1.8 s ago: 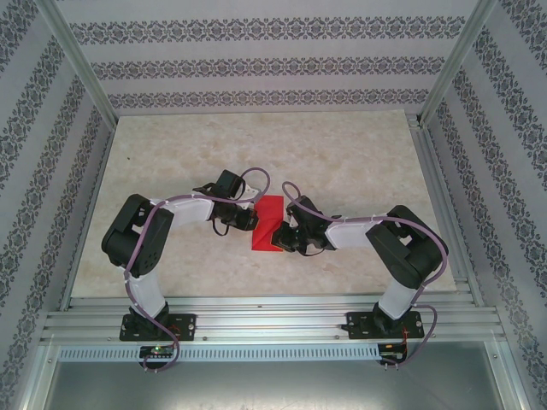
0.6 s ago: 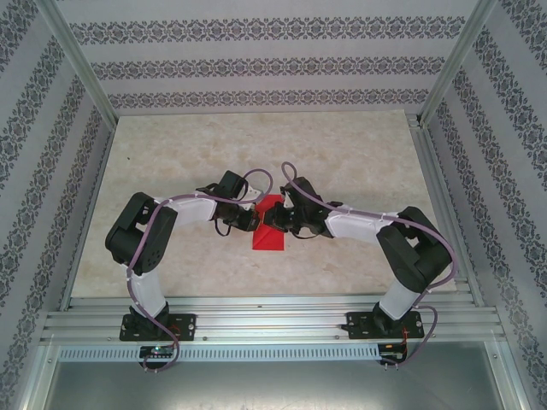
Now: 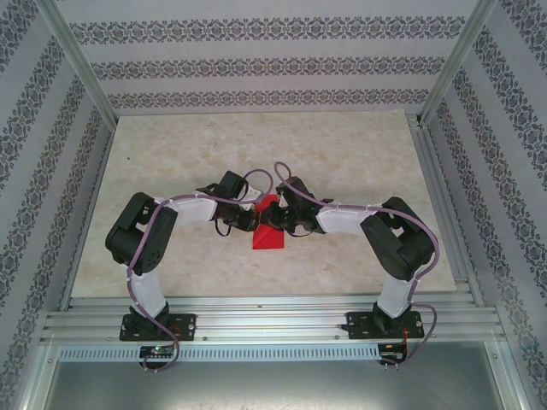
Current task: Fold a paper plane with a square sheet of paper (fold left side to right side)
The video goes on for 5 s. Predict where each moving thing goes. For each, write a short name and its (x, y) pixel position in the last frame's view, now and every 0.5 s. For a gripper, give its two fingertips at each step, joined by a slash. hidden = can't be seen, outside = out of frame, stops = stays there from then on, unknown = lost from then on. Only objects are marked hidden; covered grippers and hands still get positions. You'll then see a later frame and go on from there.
robot's left gripper: (257, 227)/(258, 227) (257, 227)/(258, 227) (257, 227)/(258, 227) (258, 227)/(258, 227) (258, 226)/(258, 226) (255, 208)/(259, 209) (260, 234)/(262, 234) (262, 245)/(265, 244) (261, 246)/(264, 246) stops
robot's right gripper: (260, 223)/(261, 224) (265, 227)/(266, 228) (266, 228)/(267, 229) (268, 232)/(269, 232) (269, 233)/(270, 233) (268, 233)/(270, 234) (268, 233)/(270, 234) (268, 233)/(270, 234) (268, 233)/(270, 234) stops

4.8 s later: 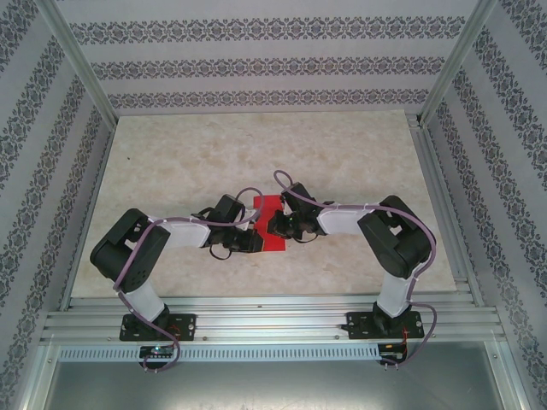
robot's left gripper: (261, 250)/(263, 250) (261, 250)/(263, 250) (262, 250)/(263, 250) (262, 250)/(263, 250) (262, 250)/(263, 250) (262, 250)/(263, 250) (263, 249)/(264, 249) (260, 249)/(262, 249) (269, 234)/(270, 234) (266, 241)/(266, 241) (262, 246)/(262, 247)
robot's right gripper: (268, 232)/(270, 233) (263, 236)/(265, 236) (264, 238)/(266, 239) (272, 229)/(274, 230) (282, 217)/(284, 218) (281, 210)/(283, 211) (274, 228)/(276, 228) stops

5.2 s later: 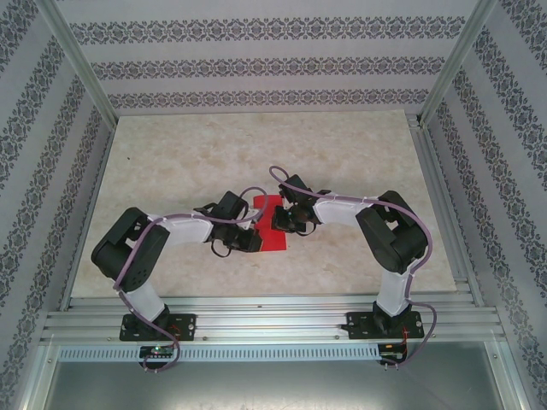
robot's left gripper: (259, 250)/(260, 250) (253, 255)/(254, 255) (264, 242)/(264, 242) (261, 247)/(261, 247) (261, 247)/(261, 247) (261, 247)/(261, 247) (261, 248)/(261, 248) (258, 247)/(259, 247) (245, 233)/(255, 232) (239, 234)/(250, 231) (247, 234)/(254, 231)
robot's right gripper: (275, 228)/(276, 229) (274, 228)/(276, 229) (274, 228)/(276, 229) (275, 226)/(276, 227) (268, 238)/(269, 238) (268, 237)/(269, 237) (276, 230)/(278, 230) (283, 223)/(284, 224) (291, 209)/(296, 210) (272, 223)/(278, 224) (276, 219)/(284, 222)

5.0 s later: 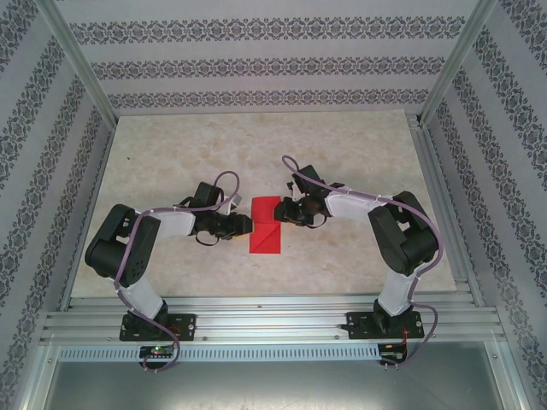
red folded paper: (266, 225) (266, 225) (265, 225) (264, 225) (260, 226) (258, 224) (264, 183) (262, 185) (260, 187) (258, 189) (259, 216)
robot's left gripper: (247, 234)/(254, 231) (248, 231)/(254, 229) (248, 231)/(254, 229) (246, 231)/(253, 229) (244, 232)/(251, 230) (228, 215)/(242, 211) (221, 189)/(230, 183) (246, 185)/(247, 179) (248, 181)/(248, 180) (253, 201)/(253, 202) (250, 224)/(253, 226)
robot's right gripper: (275, 219)/(284, 222) (271, 219)/(281, 222) (271, 220)/(280, 223) (268, 220)/(275, 223) (264, 222)/(270, 225) (266, 217)/(266, 217) (273, 178)/(273, 178) (263, 166)/(263, 166) (266, 164)/(267, 166) (326, 175)/(336, 179) (350, 196)/(362, 201)

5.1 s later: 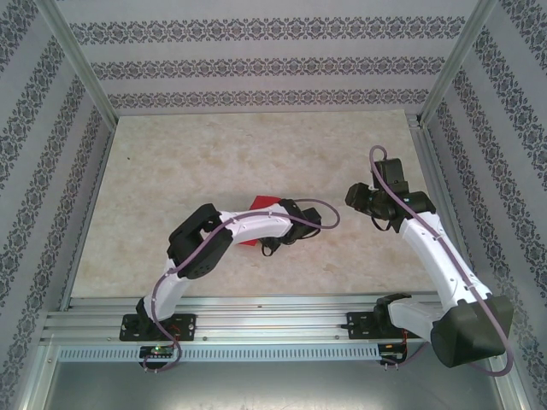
red folded paper: (259, 221) (257, 223) (256, 224) (254, 223) (251, 222) (261, 224) (272, 225) (275, 229) stops
robot's left gripper: (252, 228)/(257, 233) (246, 203)/(267, 209) (217, 221)/(236, 217) (222, 223)/(240, 219) (222, 221)/(240, 217) (226, 217)/(239, 209) (243, 230)/(253, 221) (254, 230)/(265, 223) (259, 233)/(269, 228) (262, 234)/(269, 231) (259, 222)/(266, 219)
robot's right gripper: (351, 197)/(362, 202) (313, 209)/(321, 213) (271, 214)/(281, 219) (268, 210)/(276, 216) (269, 208)/(269, 208) (280, 203)/(280, 203) (288, 209)/(288, 209) (293, 216)/(293, 216) (293, 216)/(293, 216) (293, 216)/(293, 216) (302, 207)/(312, 209)

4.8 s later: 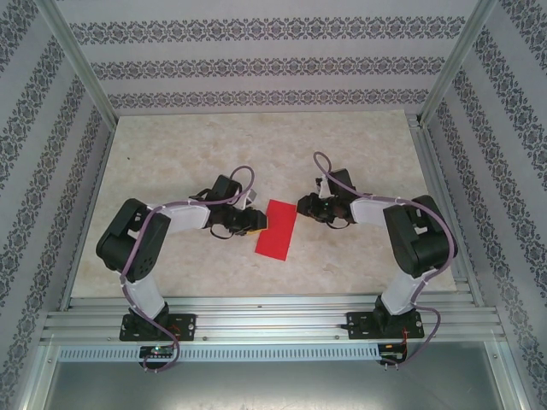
robot's left gripper: (261, 231)/(268, 228) (235, 210)/(244, 205) (223, 215)/(232, 209) (223, 215)/(232, 209) (223, 215)/(232, 209) (224, 211)/(233, 205) (252, 200)/(259, 196) (277, 207)/(283, 205) (276, 211)/(282, 208) stops
robot's right gripper: (296, 210)/(303, 213) (272, 236)/(289, 230) (264, 264)/(276, 246) (265, 260)/(272, 246) (275, 245)/(275, 244) (274, 243)/(274, 243) (272, 250)/(272, 250) (275, 249)/(275, 249) (270, 250)/(271, 247) (263, 249)/(267, 243) (262, 245)/(262, 245)

